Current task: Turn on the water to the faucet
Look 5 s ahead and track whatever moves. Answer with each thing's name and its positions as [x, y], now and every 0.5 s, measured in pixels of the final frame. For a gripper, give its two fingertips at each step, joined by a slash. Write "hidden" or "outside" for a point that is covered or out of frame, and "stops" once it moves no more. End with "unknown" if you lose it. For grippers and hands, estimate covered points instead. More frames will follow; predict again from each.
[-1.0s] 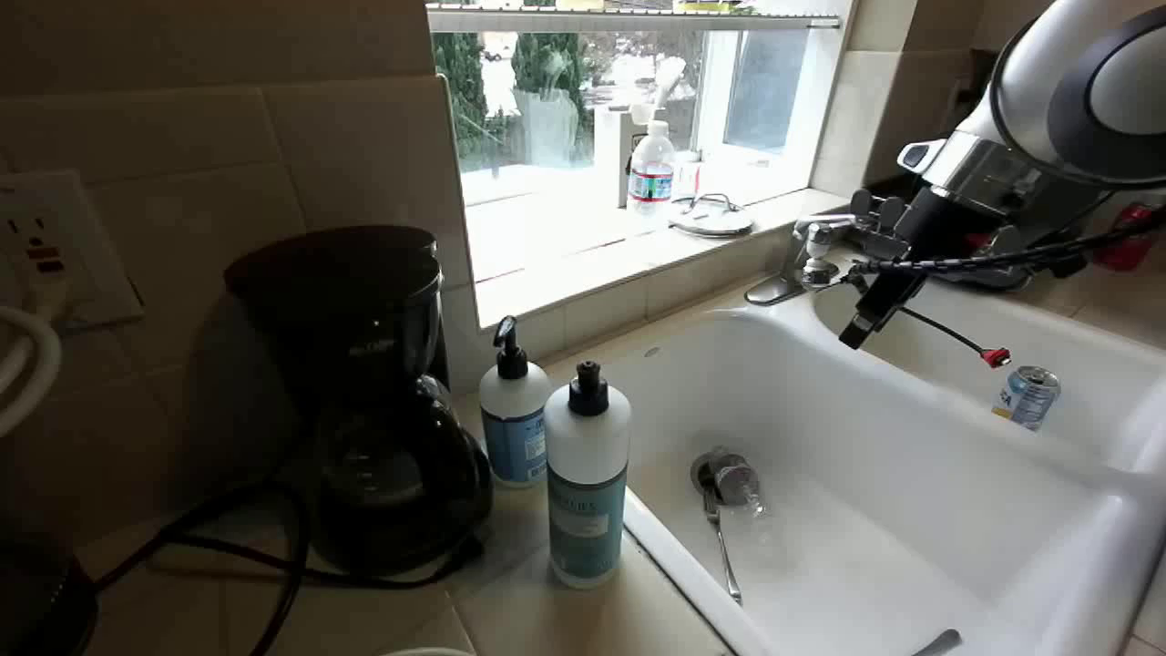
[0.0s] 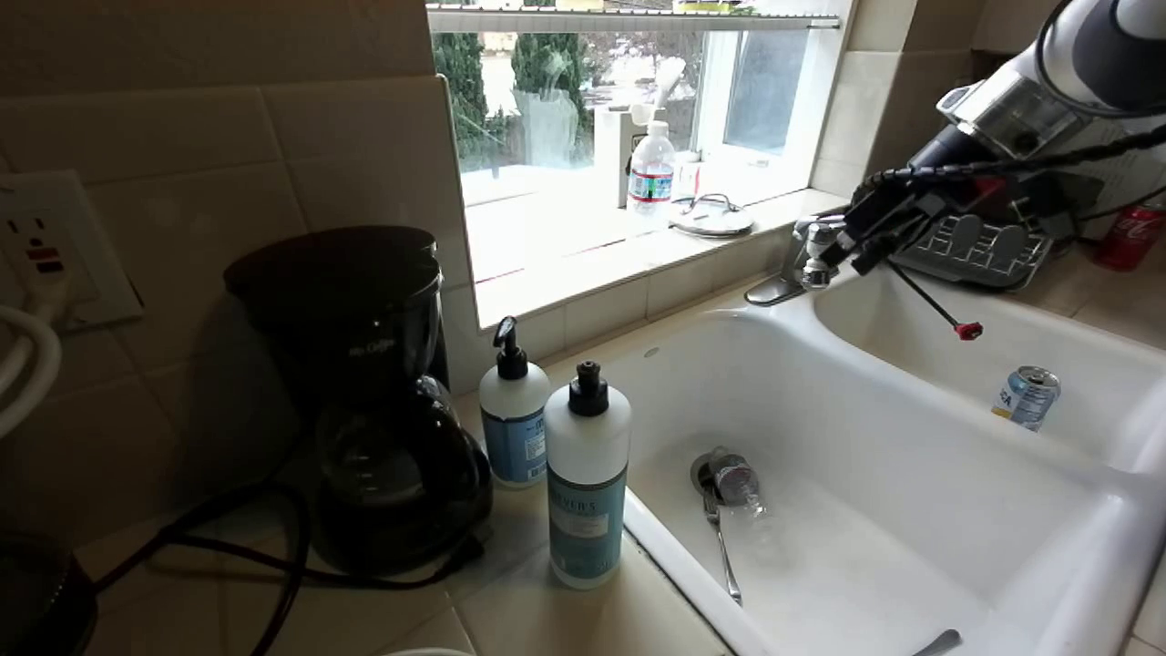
gripper: [853, 272]/[825, 267] [877, 197]/[843, 168] [929, 223]/[886, 187] [952, 251]/[906, 216] [986, 248]/[943, 207] [937, 246]/[905, 196] [908, 258]/[876, 211] [884, 249]/[863, 195] [865, 255]/[848, 200] [840, 254]/[826, 200] [839, 218]/[835, 158]

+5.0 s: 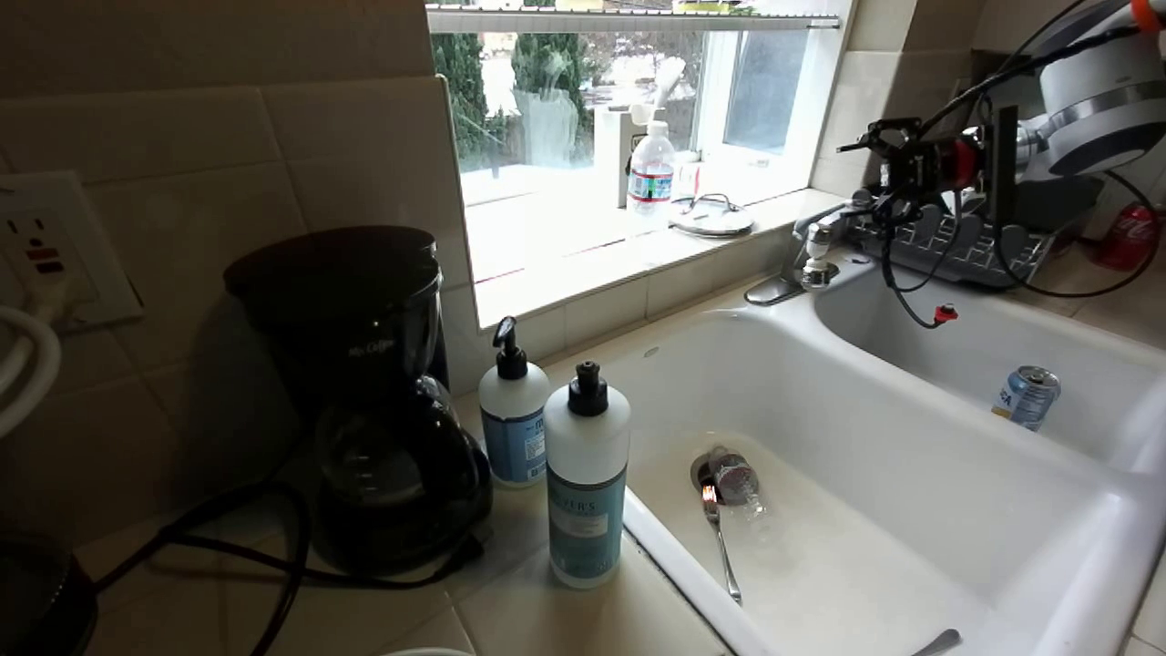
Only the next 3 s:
gripper: [839, 218]/[835, 158] [844, 210]/[844, 149] [841, 202]/[842, 141] [840, 199]/[841, 137] [841, 199]/[840, 138] [898, 204]/[876, 147] [961, 184]/[936, 133]

